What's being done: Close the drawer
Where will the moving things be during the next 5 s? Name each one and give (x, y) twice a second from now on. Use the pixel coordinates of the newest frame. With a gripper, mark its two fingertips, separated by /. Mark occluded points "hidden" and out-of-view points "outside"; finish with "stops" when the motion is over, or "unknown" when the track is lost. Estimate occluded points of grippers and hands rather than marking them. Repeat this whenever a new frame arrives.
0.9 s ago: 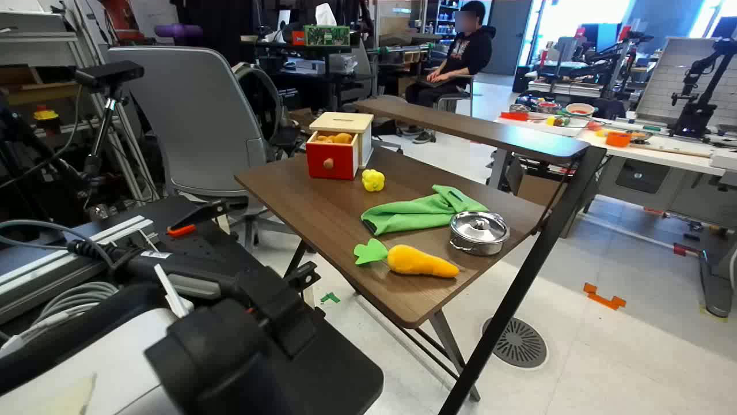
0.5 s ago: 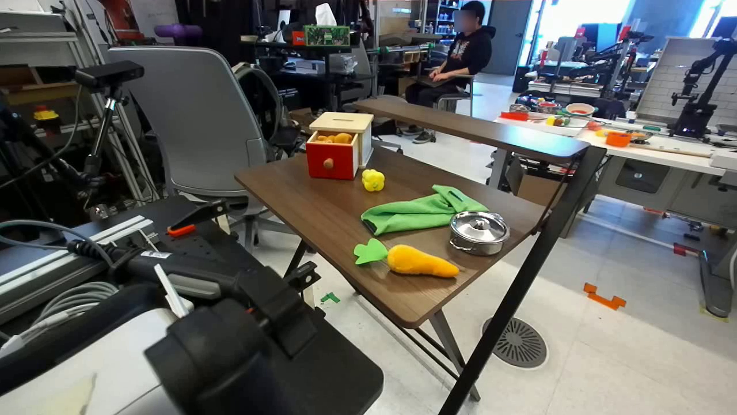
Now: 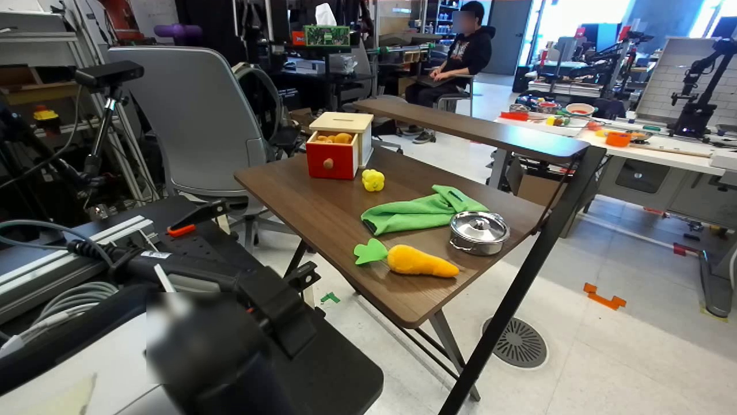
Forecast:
gripper: (278, 70)/(257, 65) (313, 117)/(287, 112) (328, 140)/(299, 133) (321, 156)/(289, 144) (331, 166)/(297, 155) (337, 177)/(303, 170) (339, 172)/(305, 168) (345, 169)/(312, 167) (353, 166)/(321, 164) (355, 162)/(324, 158) (359, 165)/(329, 160)

